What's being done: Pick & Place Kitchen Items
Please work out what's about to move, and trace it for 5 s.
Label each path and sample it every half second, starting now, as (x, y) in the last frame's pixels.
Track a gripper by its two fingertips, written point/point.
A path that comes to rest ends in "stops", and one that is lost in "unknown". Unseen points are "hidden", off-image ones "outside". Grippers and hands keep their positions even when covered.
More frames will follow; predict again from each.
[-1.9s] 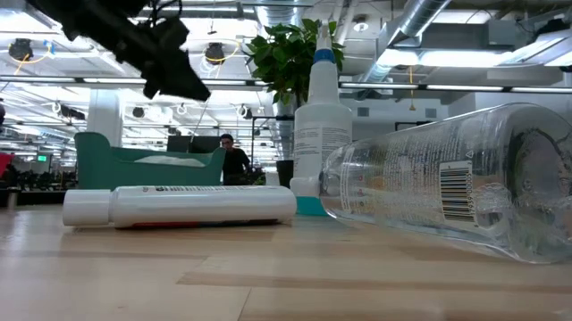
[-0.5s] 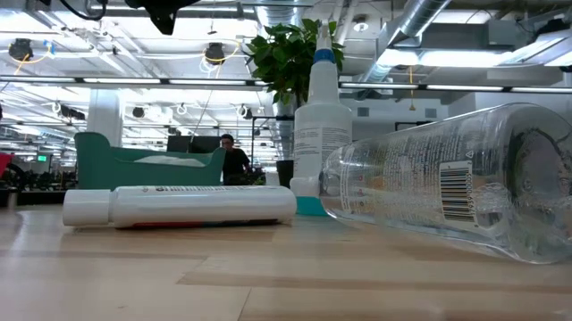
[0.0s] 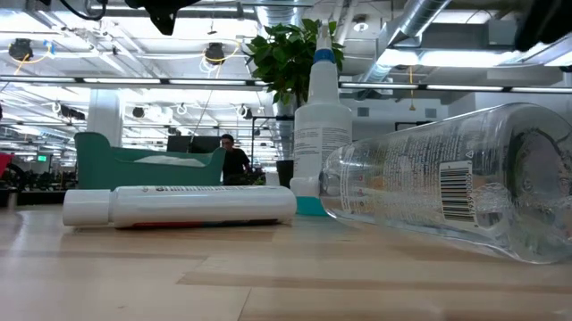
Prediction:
robot's right gripper: (540, 23)/(517, 32) outside/(543, 60) outside outside outside outside outside outside outside outside outside

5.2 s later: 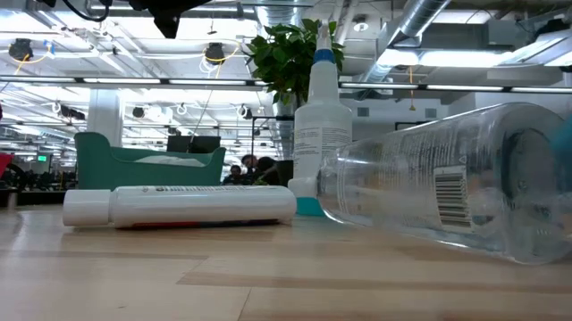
blue sponge: (567, 156) (503, 31) (449, 3) hidden hidden hidden hidden hidden hidden hidden hidden

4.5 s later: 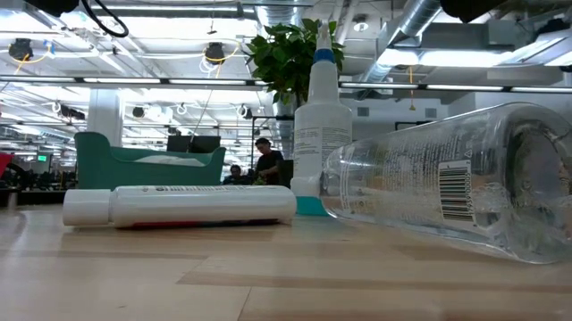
blue sponge: hidden hidden hidden hidden hidden hidden hidden hidden (197, 13) (141, 40) (85, 67)
robot's left gripper: outside outside outside outside outside outside outside outside outside (166, 30)/(165, 28) (122, 51)/(120, 49)

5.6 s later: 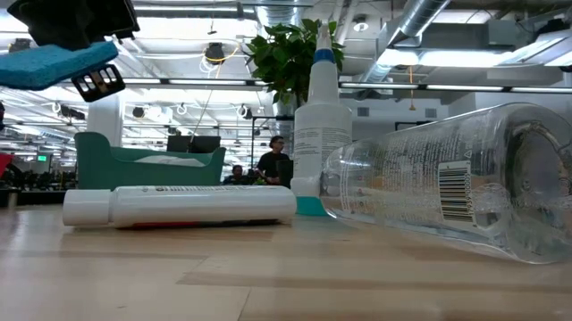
blue sponge: (49, 65) (29, 69) (16, 31) (4, 24) hidden hidden hidden hidden hidden hidden hidden
robot's left gripper: (88, 59)/(87, 57) (57, 67)/(56, 64) (12, 31)/(10, 29) outside outside outside outside outside outside outside outside

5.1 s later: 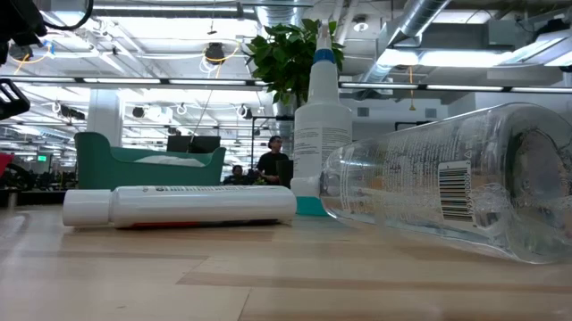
robot's left gripper: outside outside outside outside outside (4, 77)/outside outside outside outside outside outside
robot's right gripper: outside outside outside outside outside outside outside outside/(332, 25) (334, 16)/(341, 47) (339, 48)/(354, 75) (334, 61)/(357, 92)

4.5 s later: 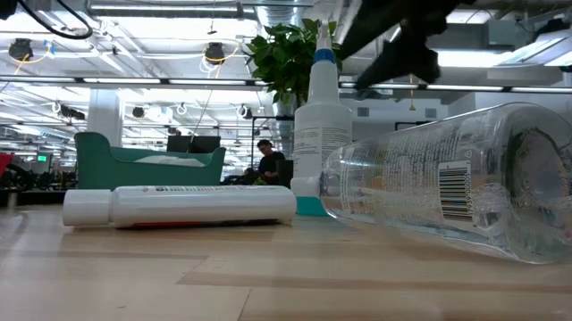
clear plastic bottle: (447, 183) (447, 183) (447, 183) (447, 183) (451, 182) (462, 181) (473, 180) (459, 140) (438, 89) (415, 104) (391, 119)
robot's right gripper: (339, 48)/(354, 75) (334, 61)/(357, 92) (309, 114)/(338, 126) (314, 159)/(349, 161) (317, 171)/(353, 173) (323, 194)/(358, 191) (330, 195)/(348, 194) (305, 143)/(325, 146) (304, 21)/(321, 28) outside (345, 5)/(362, 13)

